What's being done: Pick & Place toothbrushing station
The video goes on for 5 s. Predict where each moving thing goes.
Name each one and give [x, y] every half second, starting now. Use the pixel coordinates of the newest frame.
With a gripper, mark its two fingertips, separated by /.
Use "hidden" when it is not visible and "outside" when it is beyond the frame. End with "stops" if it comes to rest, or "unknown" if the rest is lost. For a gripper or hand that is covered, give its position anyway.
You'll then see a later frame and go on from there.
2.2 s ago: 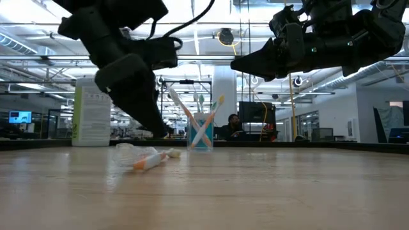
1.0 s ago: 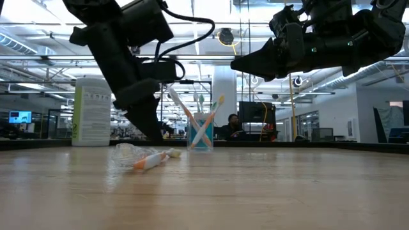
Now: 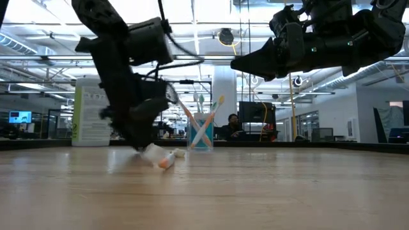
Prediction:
toothbrush in clear plastic wrapper: [150, 155] [86, 153] [78, 152] [78, 152] [76, 152] [65, 153] [74, 142] [136, 112] [166, 99] [188, 89] [205, 85]
orange and white toothbrush: [171, 159] [155, 160] stops
robot's left gripper: [133, 153]/[142, 156] [63, 141]/[76, 147] [103, 119]/[101, 117] [120, 116]/[98, 114] [93, 156]/[60, 160] [90, 163]/[62, 168] [115, 156]/[109, 157] [191, 90]/[190, 88] [212, 19]/[213, 17] [211, 18]/[212, 16] [216, 47]/[218, 45]

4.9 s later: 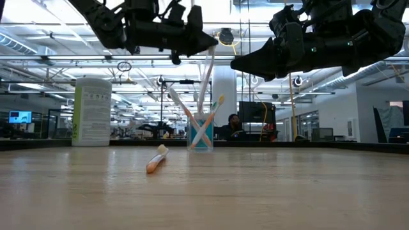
toothbrush in clear plastic wrapper: [205, 82] [204, 98] [200, 110] [199, 115] [203, 116] [206, 116] stops
robot's left gripper: [216, 43]/[217, 41] [217, 60]/[218, 59] [213, 73]/[215, 71] [210, 81]/[212, 80] [208, 84]/[211, 83] [206, 83]/[215, 79] [214, 59]/[222, 50] [213, 63]/[214, 44] [165, 112]/[175, 100] [150, 142]/[164, 135] [153, 148]/[169, 140]

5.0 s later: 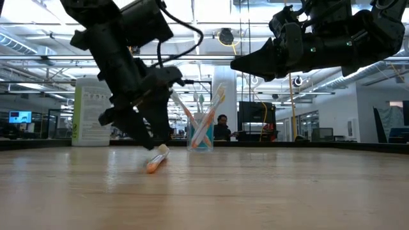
orange and white toothbrush: [157, 159] [145, 158] [132, 156] [136, 145] [161, 121] [176, 103] [192, 69] [202, 65] [208, 78] [204, 89] [201, 93]
robot's left gripper: [153, 148]/[169, 140] [158, 158]/[175, 150] [161, 157]/[170, 154] [176, 136]/[177, 135] [189, 97]/[189, 96] [198, 80]/[198, 80] [204, 31]/[205, 30] [207, 28]/[207, 28] [216, 49]/[216, 49] [211, 54]/[211, 54] [201, 65]/[201, 64]

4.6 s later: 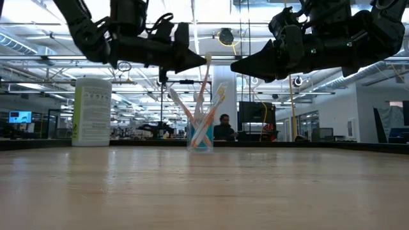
orange and white toothbrush: [203, 91] [200, 94] [198, 96] [198, 101] [201, 108] [202, 111] stops
robot's left gripper: [207, 59]/[207, 59] [201, 65]/[201, 64] [201, 67]/[201, 67] [201, 71]/[201, 71] [204, 86]/[204, 85] [204, 88]/[205, 87] [203, 65]/[203, 63] [151, 49]/[151, 48] [109, 54]/[108, 53] [96, 64]/[95, 63] [93, 62]/[92, 60]
robot's right gripper: [232, 67]/[232, 68] [232, 67]/[232, 68] [232, 67]/[232, 68] [232, 67]/[232, 68] [232, 67]/[232, 69] [232, 68]/[232, 69] [232, 70]/[232, 71] [234, 68]/[234, 69] [276, 48]/[275, 50] [295, 49]/[295, 50] [309, 55]/[308, 57]

